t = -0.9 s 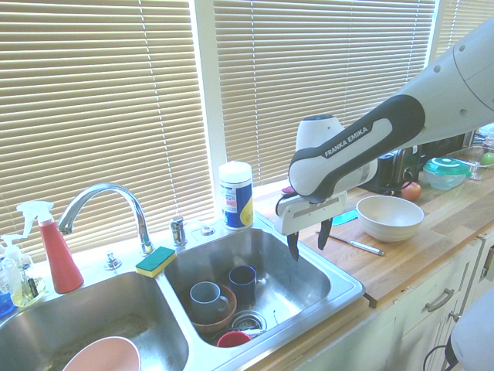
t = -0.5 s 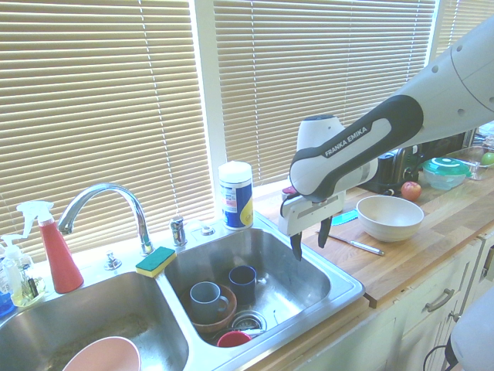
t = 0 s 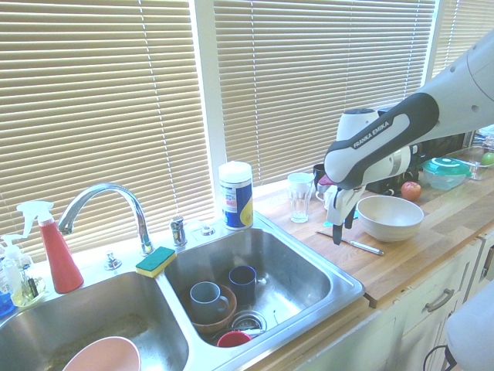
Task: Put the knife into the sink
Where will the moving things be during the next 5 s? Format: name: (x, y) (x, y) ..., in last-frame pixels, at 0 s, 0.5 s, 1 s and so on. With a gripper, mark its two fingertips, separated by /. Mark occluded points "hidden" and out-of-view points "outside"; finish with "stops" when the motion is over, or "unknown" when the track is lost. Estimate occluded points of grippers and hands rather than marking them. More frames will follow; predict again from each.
silver knife: (351, 243) (351, 243) (351, 243) (351, 242) (349, 240) (347, 237) (329, 242) (288, 257) (246, 273) (238, 289) (236, 297)
large white bowl: (390, 218) (393, 217) (400, 215) stops
robot gripper: (337, 244)/(348, 228) (352, 252)/(362, 236) (360, 254)/(370, 239) (361, 253)/(370, 240) (361, 251)/(368, 240) (361, 249)/(366, 241) (341, 253)/(345, 247) (292, 267)/(297, 263) (242, 281)/(249, 278) (236, 297)/(242, 295) (235, 305)/(242, 302)

